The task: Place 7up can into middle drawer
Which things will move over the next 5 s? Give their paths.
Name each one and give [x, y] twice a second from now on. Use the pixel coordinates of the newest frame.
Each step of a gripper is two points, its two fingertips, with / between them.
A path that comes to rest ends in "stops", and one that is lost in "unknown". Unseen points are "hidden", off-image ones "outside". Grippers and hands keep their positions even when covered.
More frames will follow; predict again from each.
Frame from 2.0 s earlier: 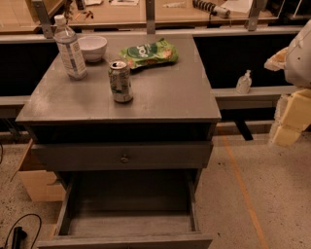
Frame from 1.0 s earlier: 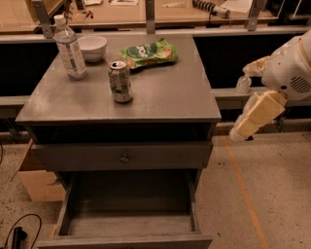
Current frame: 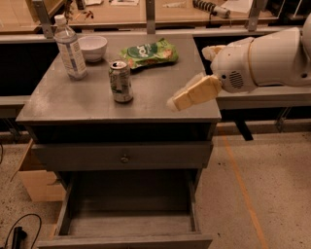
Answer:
green and silver 7up can: [121, 81] [121, 81] [121, 81] [121, 81] [121, 80] [122, 79] [121, 78] [122, 84] [118, 88] [107, 105] [100, 133]
robot gripper with yellow fingers: [170, 105]/[204, 51] [150, 104]/[184, 58] [130, 102]/[164, 65] [115, 98]/[146, 68] [115, 89]/[134, 68] [118, 83]/[127, 69] [119, 84]/[127, 68] [121, 90]/[129, 72] [119, 93]/[126, 74] [107, 111]/[116, 90] [97, 140]/[108, 117]

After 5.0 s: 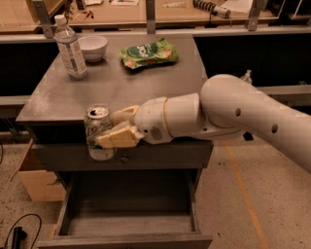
green and silver 7up can: [100, 133] [98, 138] [95, 156] [94, 183] [95, 197] [99, 202] [105, 206] [113, 207] [119, 208] [119, 210] [120, 211]
robot gripper with yellow fingers: [97, 140]/[108, 117] [95, 145]/[106, 123] [92, 164]/[103, 141] [91, 193]/[102, 169] [92, 207]/[103, 183] [96, 214]/[106, 189] [103, 218]/[112, 194] [111, 218]/[119, 194] [118, 219]/[124, 196] [118, 220]/[124, 198] [119, 221]/[125, 199]

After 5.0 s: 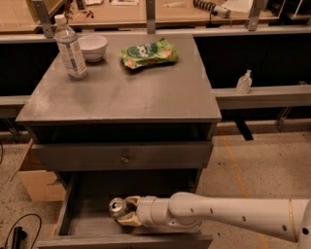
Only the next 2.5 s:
green and silver 7up can: [120, 211] [123, 210] [129, 210] [133, 213] stops
robot gripper with yellow fingers: [119, 221]/[125, 199] [121, 221]/[131, 196] [123, 226]/[142, 187] [130, 225]/[151, 185] [140, 215]/[156, 188] [149, 205]/[156, 193]

